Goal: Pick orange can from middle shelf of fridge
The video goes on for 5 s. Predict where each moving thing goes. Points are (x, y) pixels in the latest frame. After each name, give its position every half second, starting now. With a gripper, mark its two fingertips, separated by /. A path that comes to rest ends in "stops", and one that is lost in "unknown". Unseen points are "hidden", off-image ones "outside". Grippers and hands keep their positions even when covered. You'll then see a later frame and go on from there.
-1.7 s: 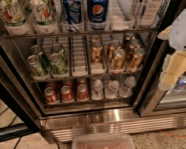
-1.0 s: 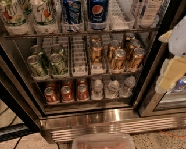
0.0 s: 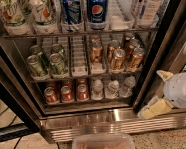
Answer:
robot gripper: (139, 116)/(157, 72) (133, 104)/(159, 67) (129, 94)/(161, 63) (126, 87)/(162, 60) (124, 85)/(162, 58) (126, 82)/(161, 58) (131, 76)/(155, 60) (134, 74)/(152, 62) (134, 75)/(154, 63) (131, 77)/(157, 61) (130, 76)/(155, 61)

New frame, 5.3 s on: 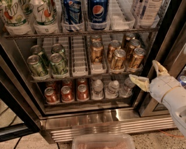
orange can: (137, 59) (137, 59) (137, 59) (137, 59) (137, 59) (137, 59) (137, 59) (137, 58) (137, 58) (136, 57) (135, 56)
robot gripper: (130, 75)/(153, 61) (129, 74)/(153, 61) (129, 73)/(153, 61) (130, 71)/(151, 62) (130, 70)/(150, 62) (130, 70)/(149, 62) (130, 67)/(146, 61) (130, 65)/(145, 60) (131, 64)/(144, 59) (130, 63)/(143, 59) (130, 62)/(142, 58)

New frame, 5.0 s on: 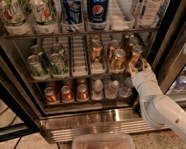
orange can: (135, 56) (136, 57) (137, 59) stops
robot gripper: (130, 62)/(142, 58) (130, 65)/(147, 59) (130, 67)/(151, 59) (135, 68)/(153, 62) (137, 68)/(152, 63) (135, 70)/(153, 64) (130, 72)/(157, 64) (129, 71)/(154, 65) (128, 69)/(151, 65) (126, 68)/(148, 65) (126, 66)/(146, 64)

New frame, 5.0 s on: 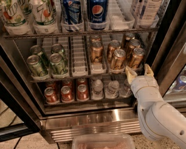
robot gripper: (126, 66)/(146, 64) (127, 66)/(147, 64) (127, 65)/(147, 63) (127, 64)/(147, 62) (126, 61)/(146, 58) (126, 59)/(145, 55) (126, 58)/(145, 54) (125, 58)/(144, 54) (125, 59)/(144, 54) (126, 59)/(144, 54) (127, 58)/(146, 54)

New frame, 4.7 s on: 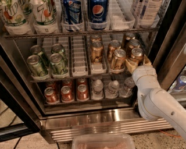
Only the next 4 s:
orange can: (135, 58) (138, 57) (138, 63) (137, 73) (135, 83) (130, 89) (121, 91) (110, 90) (103, 88)
orange can: (132, 50) (133, 51) (134, 53) (135, 56) (137, 59) stops
orange can: (128, 42) (129, 43) (130, 45) (131, 48) (132, 50) stops
robot gripper: (126, 59)/(144, 54) (128, 57)/(148, 53) (128, 64)/(148, 59) (127, 74)/(146, 67) (126, 84)/(144, 76) (121, 93)/(137, 81) (111, 96)/(127, 81) (101, 97)/(117, 80) (94, 97)/(110, 78)

